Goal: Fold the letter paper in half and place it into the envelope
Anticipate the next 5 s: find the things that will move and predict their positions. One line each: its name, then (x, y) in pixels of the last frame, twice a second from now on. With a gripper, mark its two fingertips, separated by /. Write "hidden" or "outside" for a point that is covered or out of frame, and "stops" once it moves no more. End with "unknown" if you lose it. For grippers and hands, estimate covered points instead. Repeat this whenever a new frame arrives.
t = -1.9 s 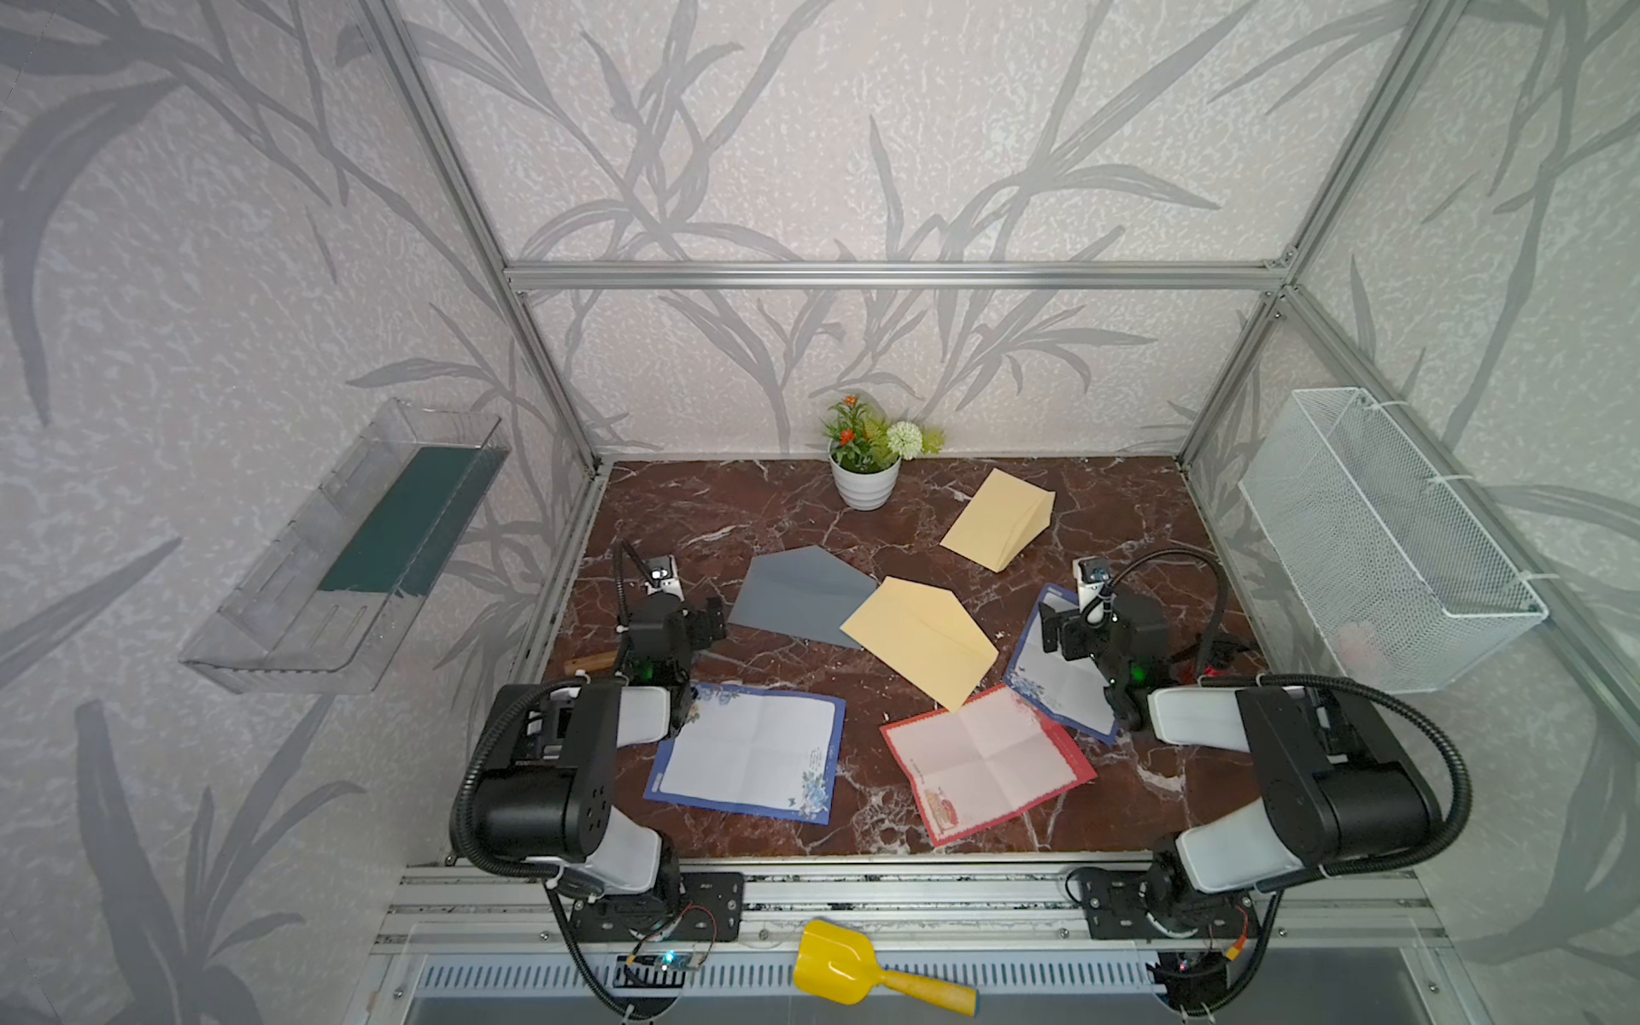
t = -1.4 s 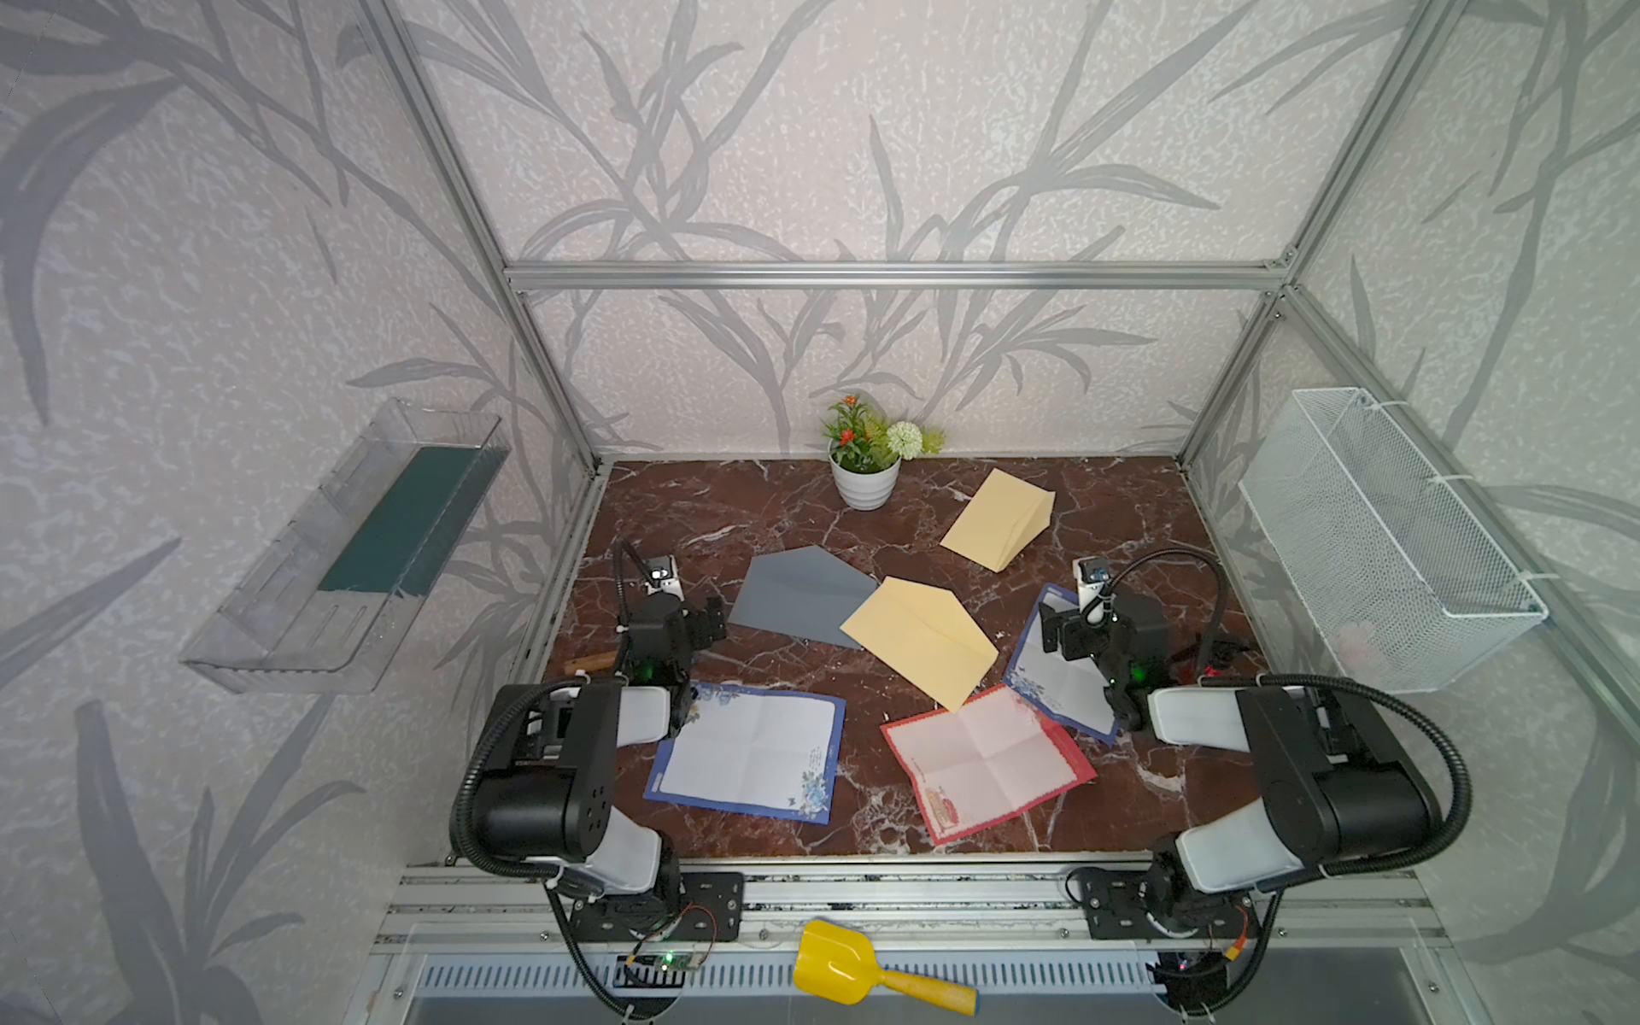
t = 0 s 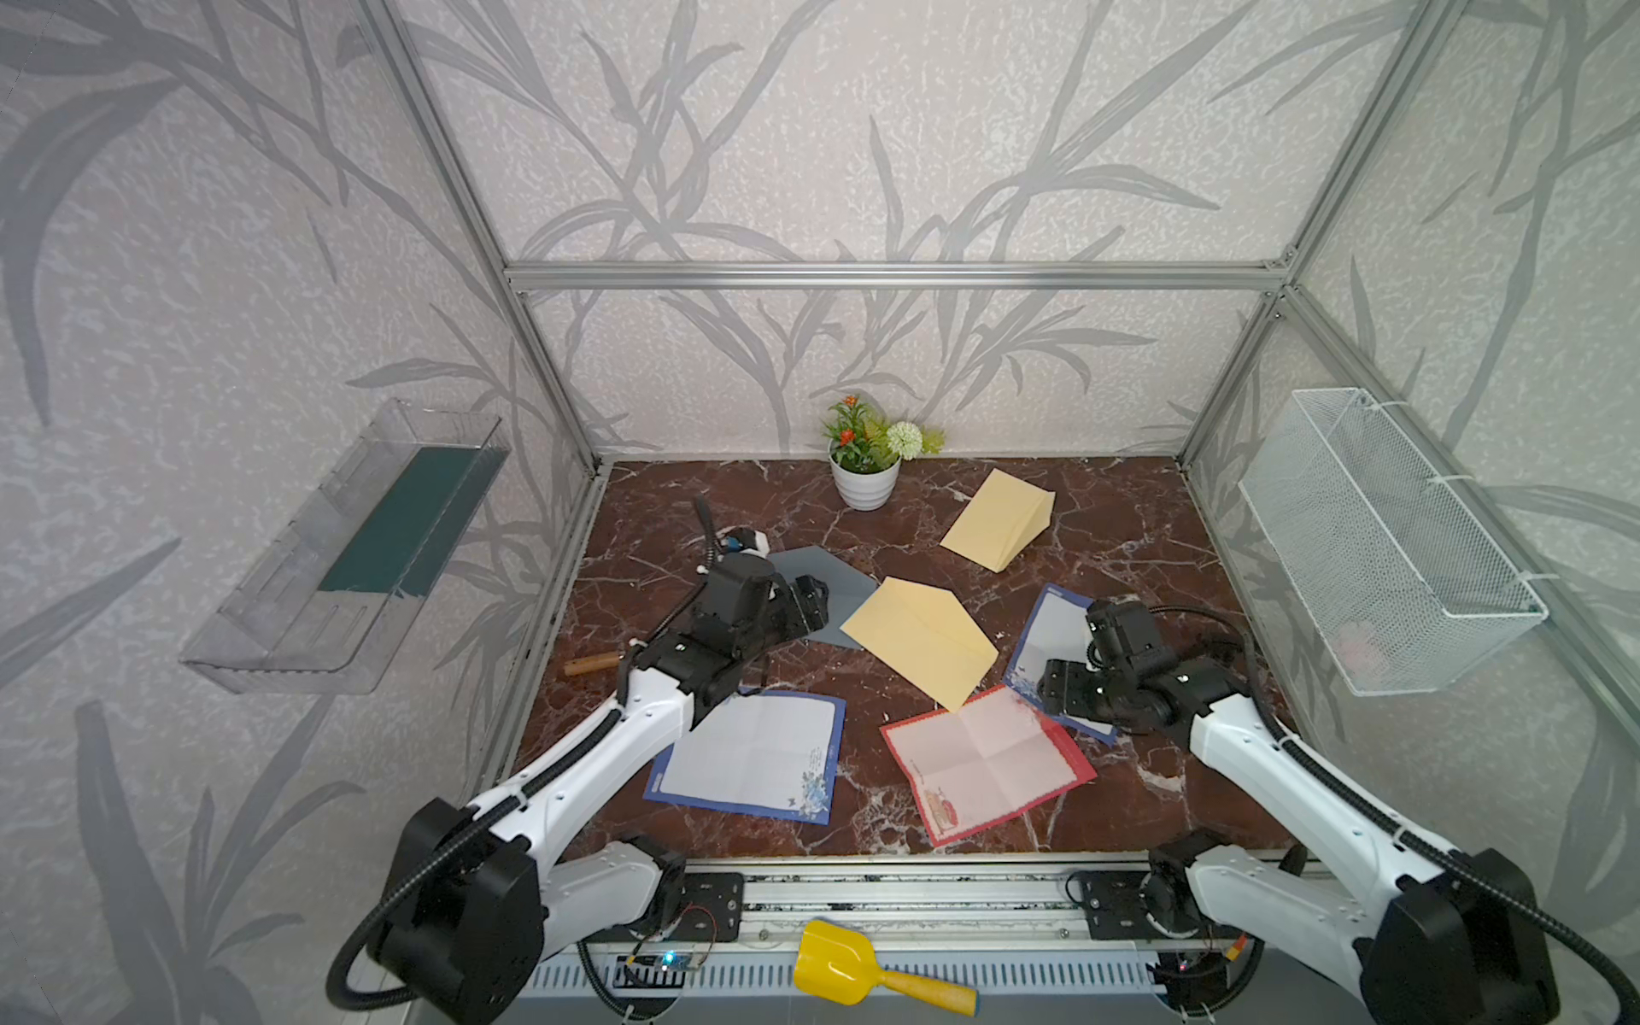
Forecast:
blue-bordered letter paper: (1071, 664) (1071, 664) (1071, 664) (1071, 664) (1057, 666) (1043, 668) (999, 670) (960, 670) stops
robot's left gripper: (776, 604)/(823, 588) (899, 626)/(943, 620) (959, 671)/(999, 667) (990, 672)/(1023, 667) (1005, 676)/(1020, 673) (992, 673)/(993, 673) (927, 642)/(928, 642) (891, 645)/(892, 645) (847, 624)/(883, 625) (842, 689)/(878, 682) (868, 687)/(899, 678)
robot's right gripper: (1040, 688)/(1093, 697) (1053, 695)/(1103, 709) (1049, 696)/(1097, 711) (1048, 696)/(1094, 711) (1049, 693)/(1094, 709) (1054, 688)/(1100, 703) (1035, 661)/(1080, 668) (980, 668)/(1020, 667) (969, 667)/(1003, 669) stops

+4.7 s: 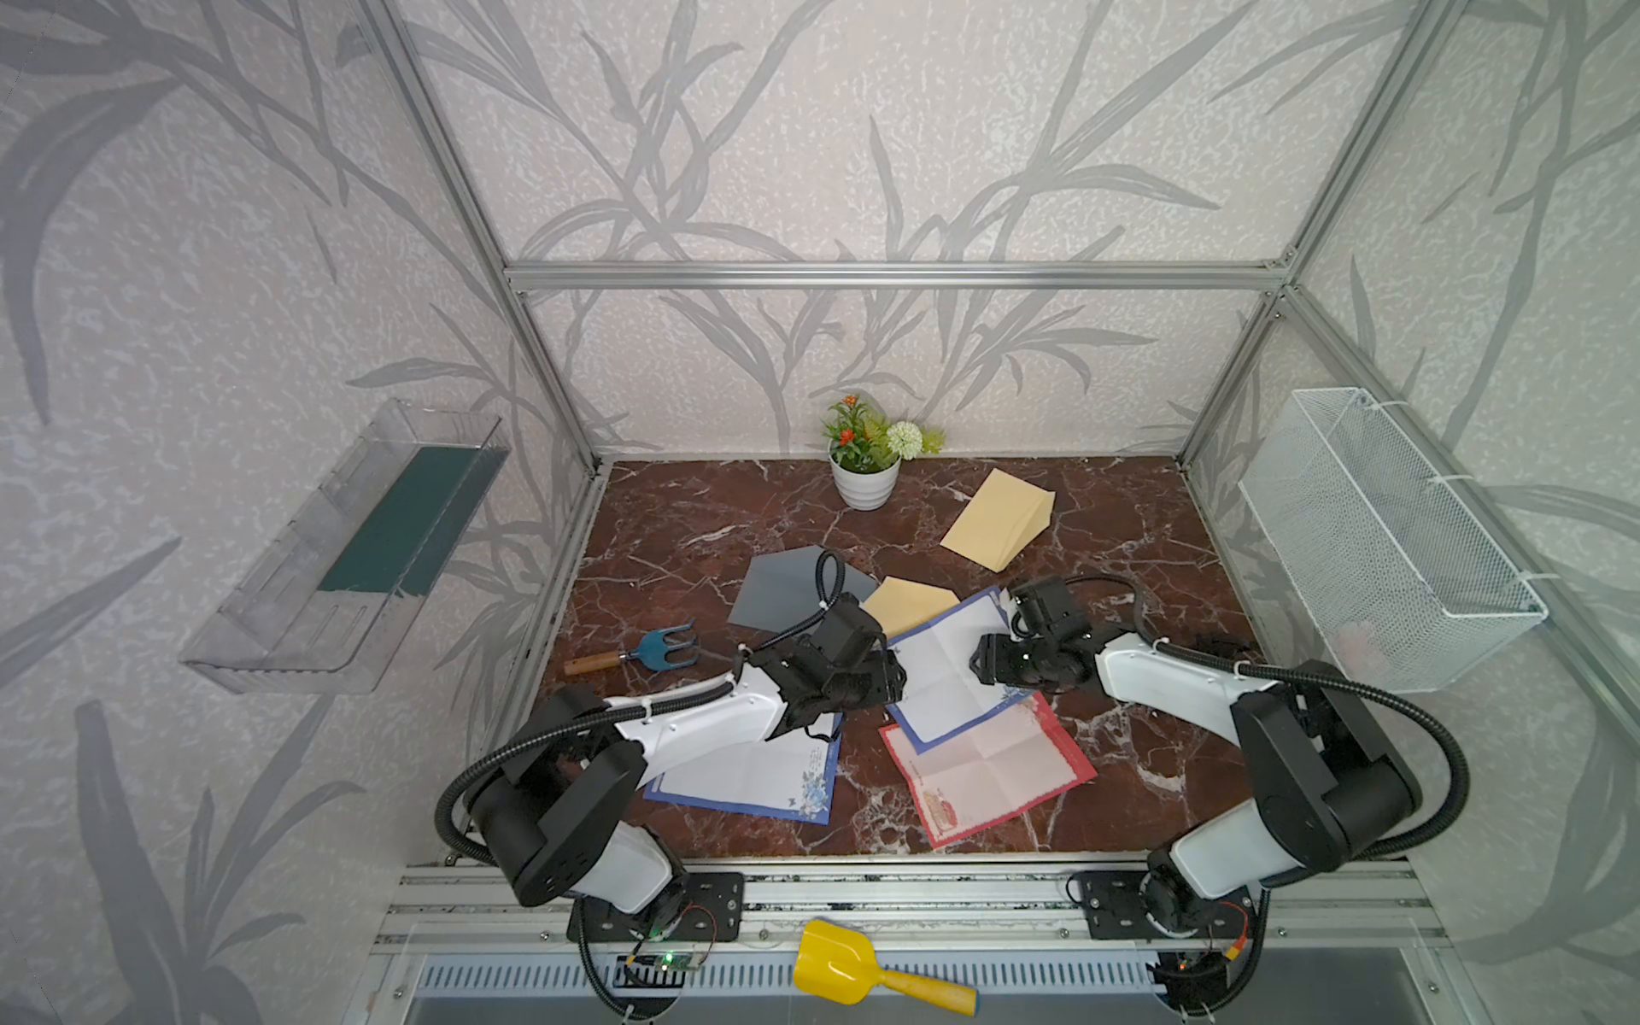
robot's left gripper: (867, 681)/(901, 674) (878, 687)/(905, 678) (896, 689)/(901, 687) (885, 661)/(886, 661) (883, 664)/(884, 664) (887, 660)/(888, 660) (894, 651)/(895, 651) (887, 653)/(899, 653) (852, 634)/(898, 629) (790, 619)/(838, 603) (780, 623)/(829, 607)
robot's right gripper: (971, 664)/(1005, 669) (971, 664)/(1005, 668) (971, 663)/(1004, 668) (996, 627)/(1034, 634) (1012, 640)/(1051, 650) (985, 654)/(1020, 662) (941, 659)/(975, 659) (905, 665)/(939, 665) (910, 659)/(943, 658) (913, 658)/(937, 656) (894, 675)/(925, 671)

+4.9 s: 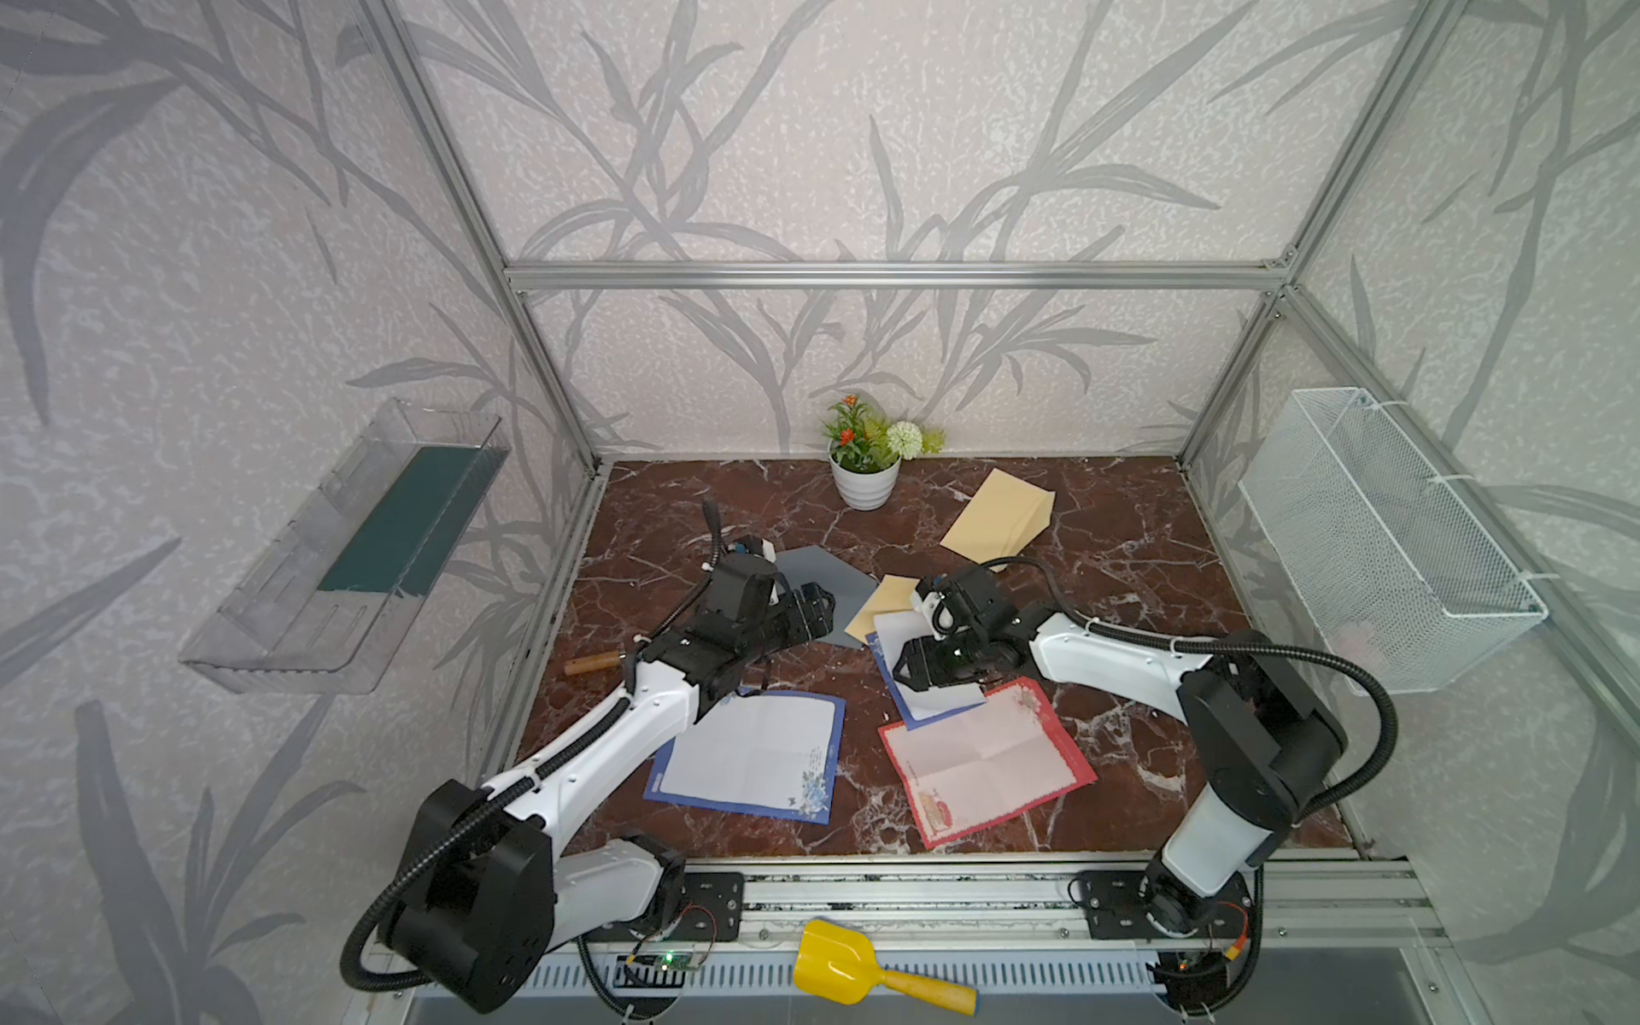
robot's left gripper: (782, 617)/(830, 600) (778, 627)/(827, 610) (806, 628)/(854, 614) (853, 619)/(900, 608) (863, 616)/(911, 608) (863, 606)/(907, 606) (865, 611)/(898, 613) (875, 623)/(894, 625) (885, 632)/(892, 632) (874, 626)/(875, 626) (852, 636)/(852, 636)
robot's right gripper: (896, 674)/(926, 670) (903, 643)/(926, 645) (921, 666)/(932, 667) (927, 677)/(939, 677) (948, 660)/(961, 660) (960, 700)/(974, 702) (961, 700)/(974, 701) (963, 698)/(977, 698) (961, 685)/(974, 685) (954, 669)/(974, 670) (927, 645)/(946, 644)

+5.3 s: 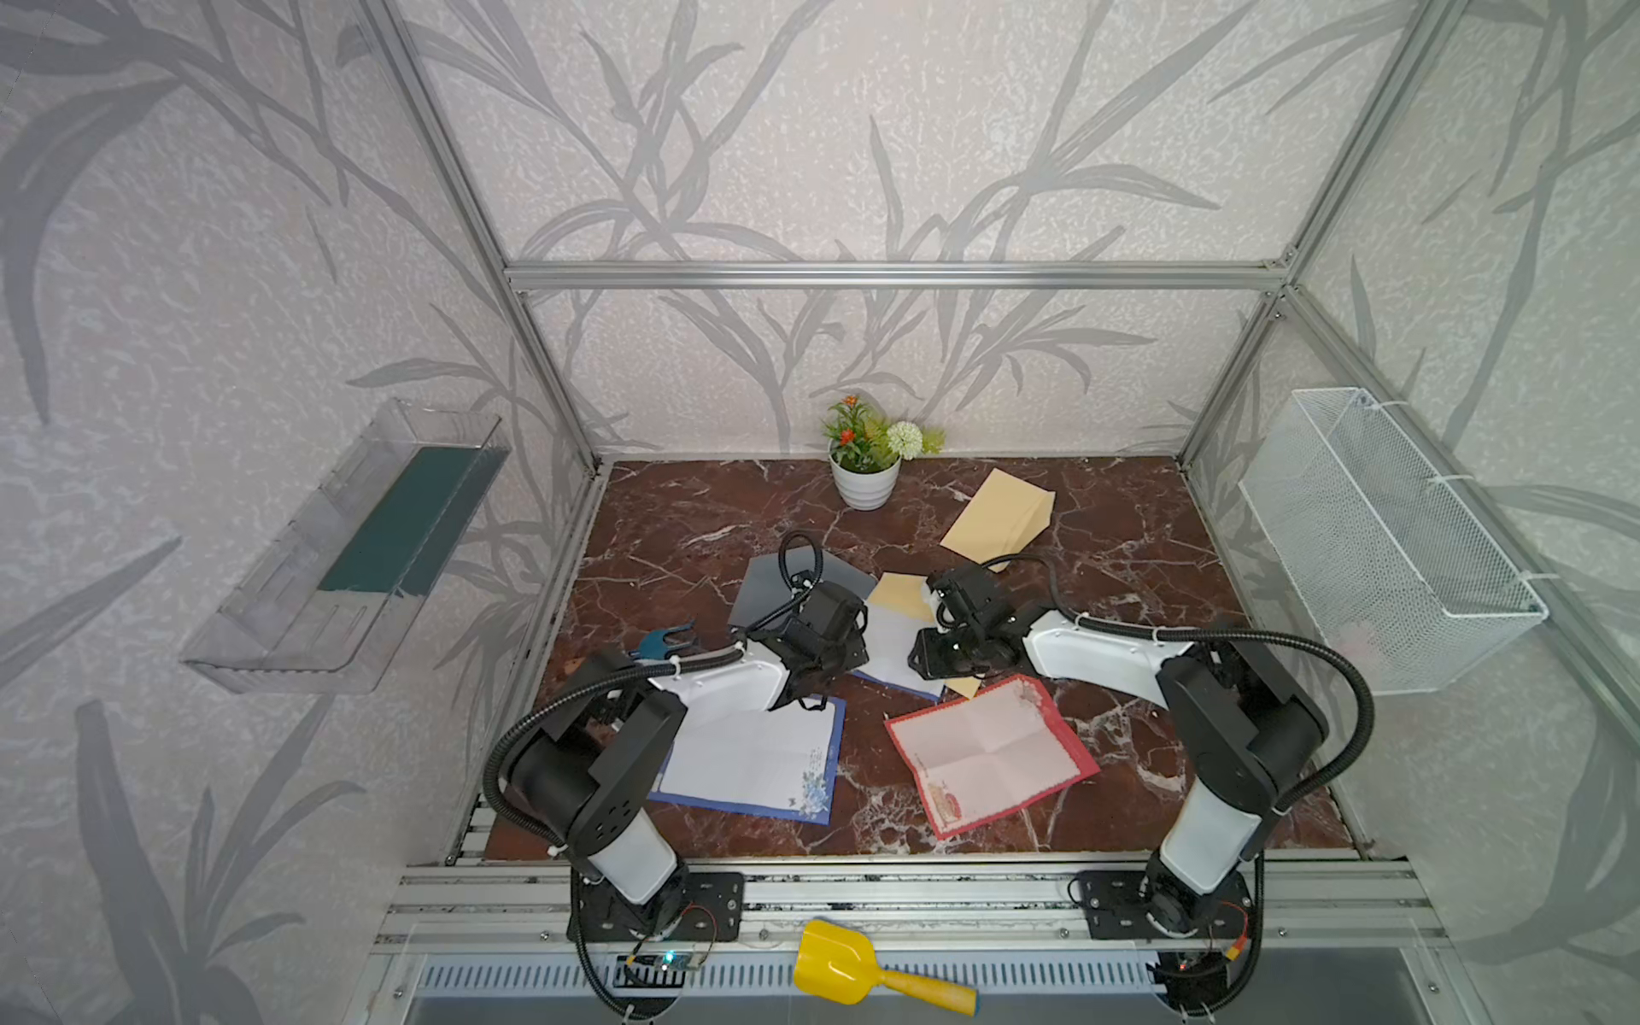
robot's left gripper: (845, 643)/(846, 643) (803, 645)/(833, 633) (814, 634)/(846, 625) (830, 638)/(860, 628) (842, 635)/(870, 624) (850, 628)/(876, 617) (859, 626)/(884, 613) (874, 624)/(896, 610) (885, 626)/(907, 612) (892, 630)/(915, 617) (909, 641)/(931, 627)
robot's right gripper: (910, 660)/(927, 659) (911, 667)/(926, 666) (911, 666)/(925, 665) (911, 666)/(924, 665) (910, 666)/(924, 665) (909, 665)/(922, 665) (909, 665)/(922, 665) (908, 664)/(922, 663) (919, 649)/(932, 650) (938, 650)/(948, 650) (941, 648)/(951, 649)

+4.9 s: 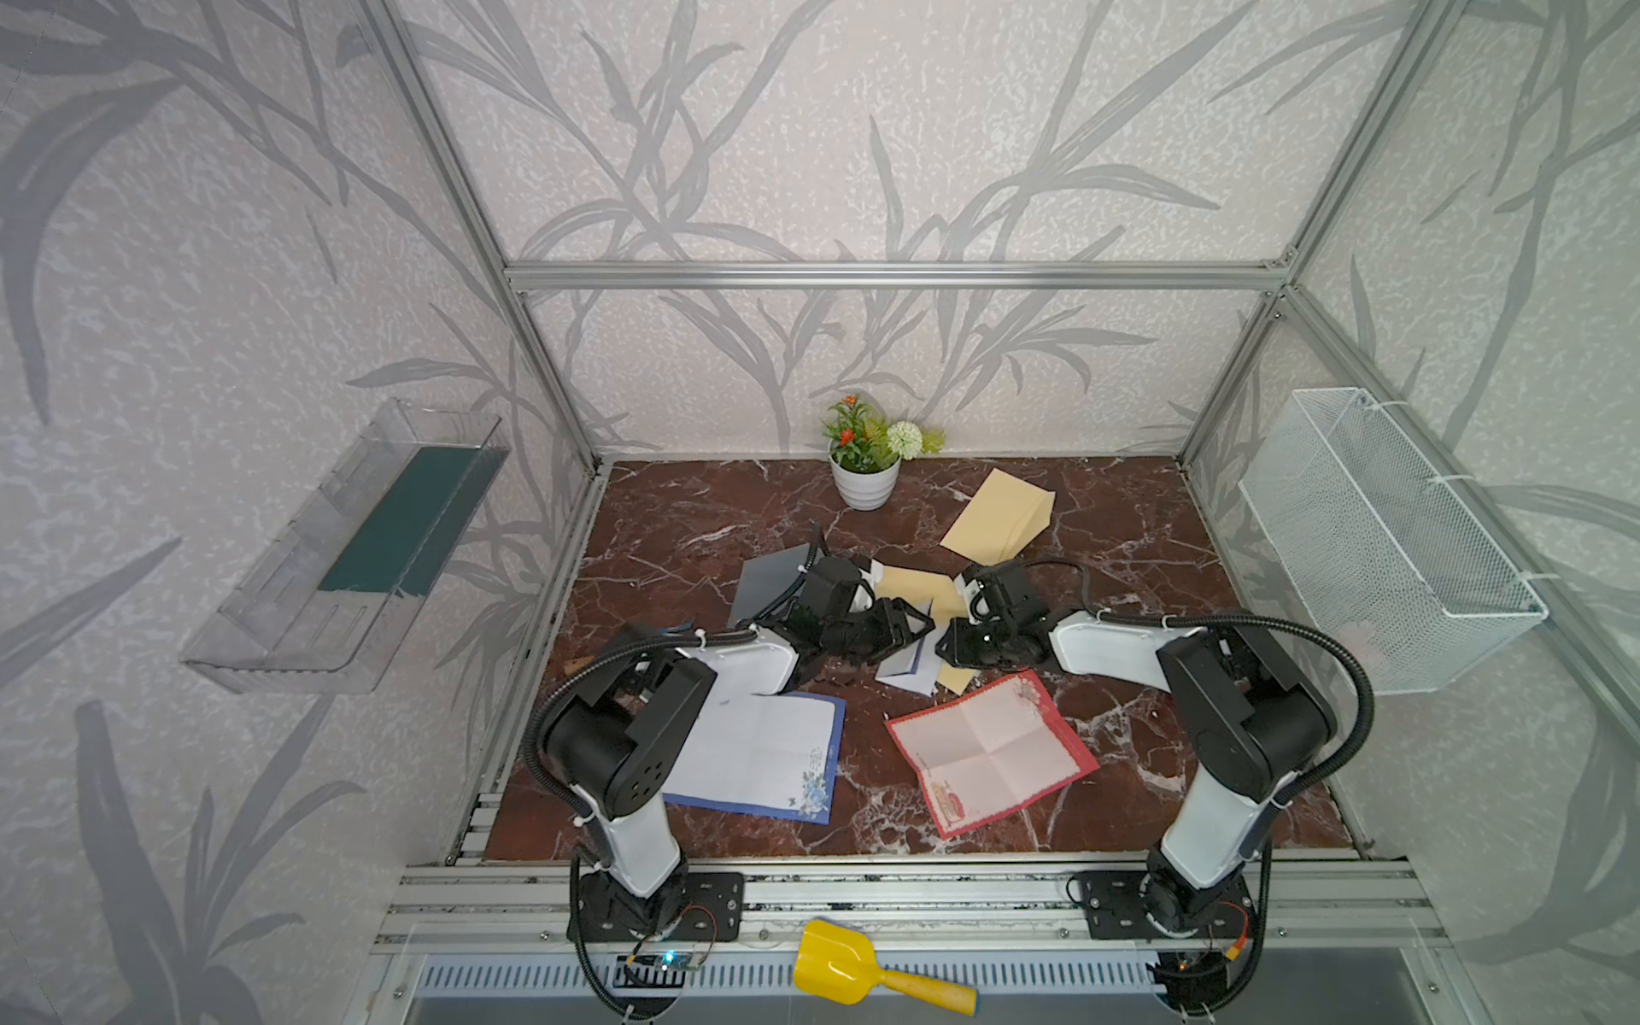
blue-bordered letter paper: (912, 653) (918, 651) (920, 653) (919, 653) (917, 653) (915, 651) (912, 651) (915, 651) (911, 645) (914, 627) (926, 615)
robot's left gripper: (909, 637)/(931, 624) (906, 649)/(928, 635) (899, 654)/(922, 639) (898, 654)/(922, 639) (884, 624)/(912, 614) (878, 650)/(898, 647) (887, 660)/(900, 658) (892, 665)/(903, 663) (899, 657)/(900, 657) (900, 632)/(900, 632) (914, 629)/(914, 629)
robot's right gripper: (938, 648)/(948, 649) (951, 627)/(962, 629) (958, 626)/(968, 628) (935, 644)/(945, 645) (933, 647)/(943, 649) (932, 647)/(942, 648) (928, 644)/(938, 645) (926, 641)/(935, 643) (926, 641)/(939, 643) (951, 622)/(973, 627) (933, 622)/(952, 626)

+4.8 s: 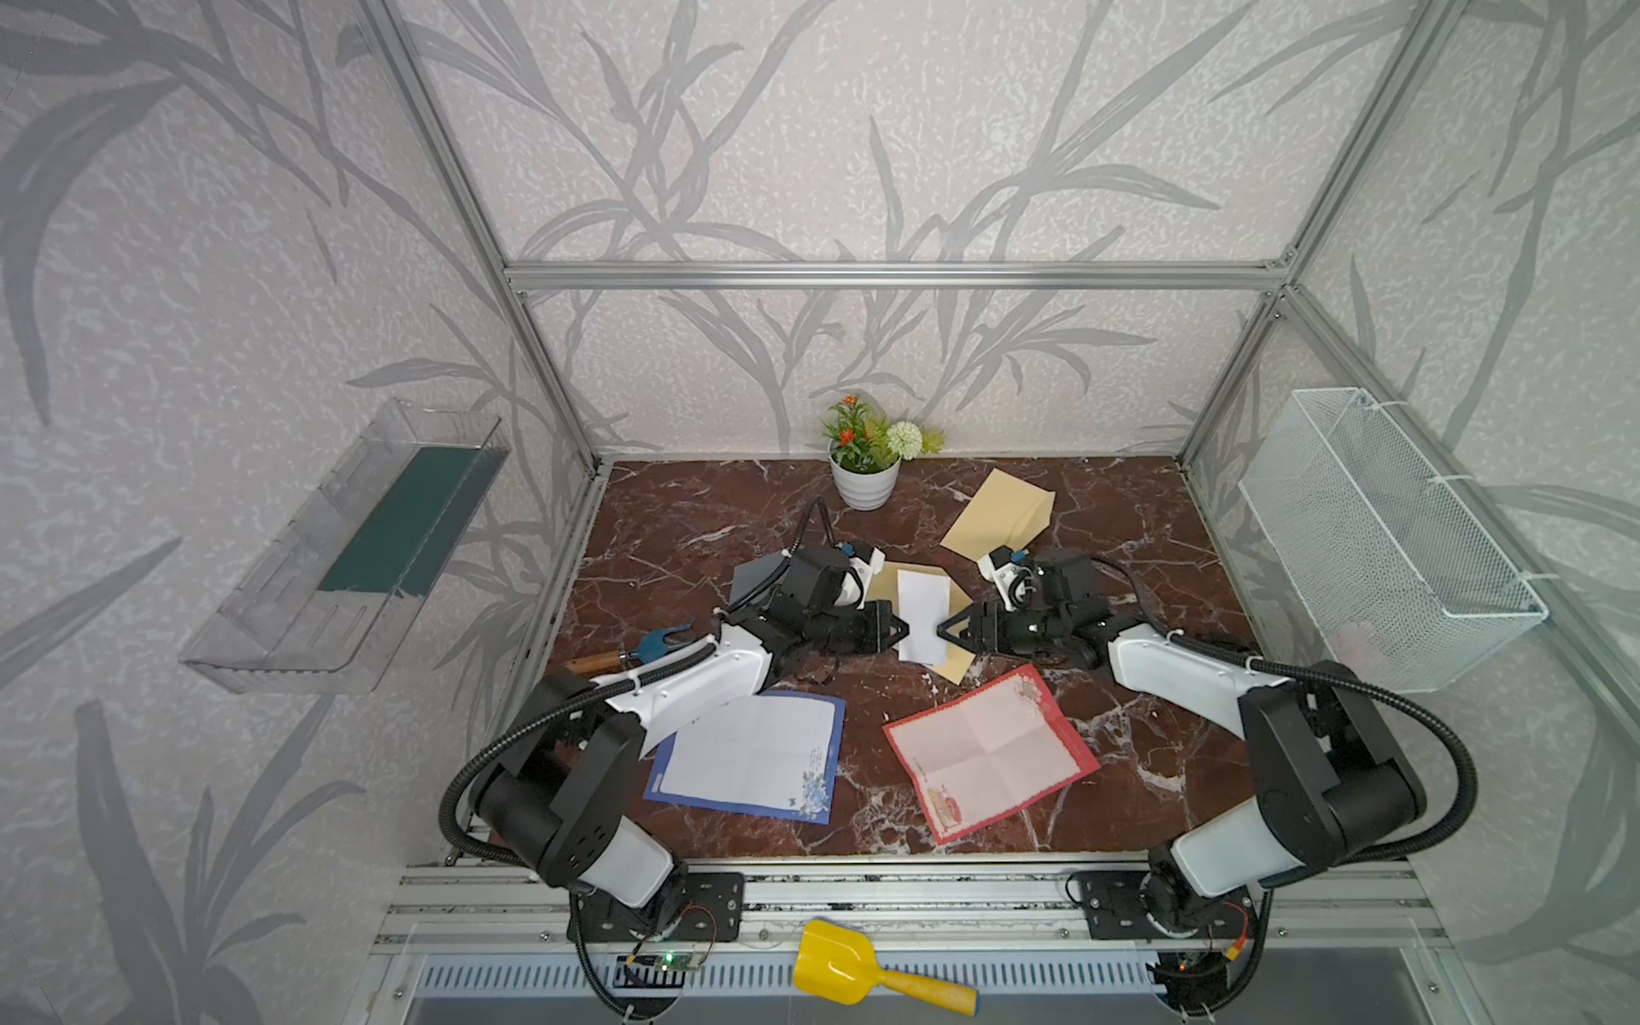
robot's right gripper: (939, 630)/(960, 635) (929, 619)/(943, 623) (933, 617)/(936, 618) (934, 618)/(935, 618) (934, 617)/(936, 618) (927, 620)/(929, 621) (935, 610)/(946, 618) (933, 606)/(946, 613) (917, 609)/(921, 615) (923, 615)/(926, 618) (926, 625)/(928, 626)

